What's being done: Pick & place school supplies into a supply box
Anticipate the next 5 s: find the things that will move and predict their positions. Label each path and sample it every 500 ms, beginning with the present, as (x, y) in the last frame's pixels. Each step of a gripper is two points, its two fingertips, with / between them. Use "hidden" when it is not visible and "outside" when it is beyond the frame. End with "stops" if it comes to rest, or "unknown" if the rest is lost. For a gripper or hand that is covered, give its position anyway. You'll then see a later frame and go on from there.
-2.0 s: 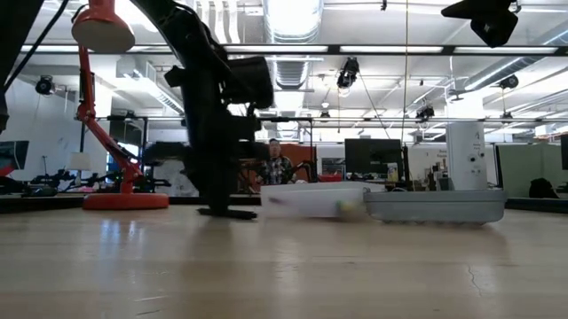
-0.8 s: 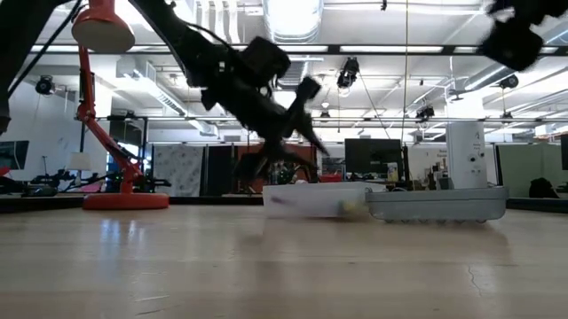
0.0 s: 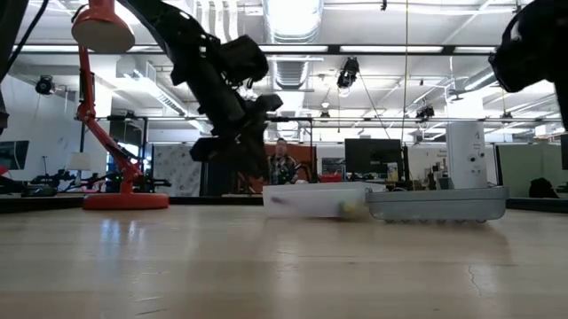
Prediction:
translucent supply box with gray lid: (384, 203) (384, 203) (384, 203) (364, 191) (347, 180) (367, 191) (383, 200) (381, 200) (367, 192) (340, 173) (329, 175)
robot's left gripper: (259, 176)/(266, 172) (245, 195)/(245, 195) (260, 193)/(260, 193) (261, 193)/(261, 193) (261, 193)/(261, 193) (270, 191)/(270, 191) (264, 197)/(264, 197) (263, 197)/(263, 197) (257, 203)/(257, 203) (262, 199)/(262, 199) (270, 194)/(270, 194)
robot's right gripper: outside outside (551, 213)/(561, 215) (490, 208)/(490, 209) (427, 134)/(428, 134) (362, 97)/(363, 97) (487, 126)/(487, 126) (522, 218)/(523, 218) (460, 196)/(461, 196) (409, 141)/(409, 141) (378, 114)/(379, 115)

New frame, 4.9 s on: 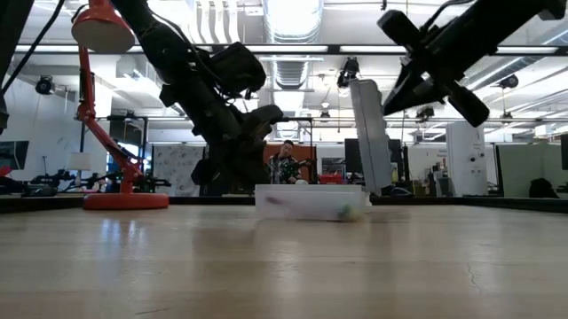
translucent supply box with gray lid: (332, 172) (312, 191) (318, 192) (356, 192) (367, 193) (377, 193) (379, 193) (383, 193) (385, 194) (383, 194) (380, 193)
robot's left gripper: (268, 195)/(268, 195) (269, 195)/(269, 195) (272, 187)/(272, 187) (274, 187)/(274, 187) (288, 180)/(288, 180) (300, 189)/(300, 189) (304, 186)/(304, 186) (314, 191)/(314, 191) (320, 189)/(320, 189) (333, 215)/(333, 215) (313, 222)/(313, 222)
robot's right gripper: (382, 115)/(383, 115) (337, 171)/(338, 171) (312, 136)/(312, 136) (340, 156)/(340, 156) (348, 174)/(348, 174) (355, 178)/(355, 179) (355, 179)/(356, 179) (362, 183)/(362, 183) (362, 182)/(362, 182) (366, 186)/(366, 186) (352, 140)/(353, 141)

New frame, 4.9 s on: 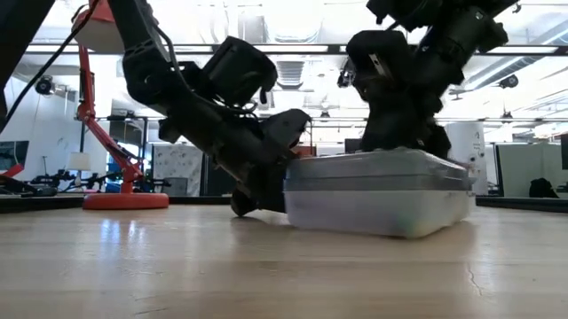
robot's left gripper: (321, 225)/(321, 225) (273, 152)/(273, 152) (185, 35)/(185, 35) outside (137, 21)/(137, 21) (127, 30)/(127, 30) (131, 48)/(131, 48) (133, 52)/(133, 52) (139, 82)/(139, 82) (140, 114)/(140, 114) (137, 139)/(137, 139)
robot's right gripper: (358, 164)/(358, 164) (375, 86)/(376, 87) outside outside (430, 10)/(430, 10) (460, 51)/(459, 52) (460, 37)/(460, 38) outside (467, 5)/(467, 6) stops

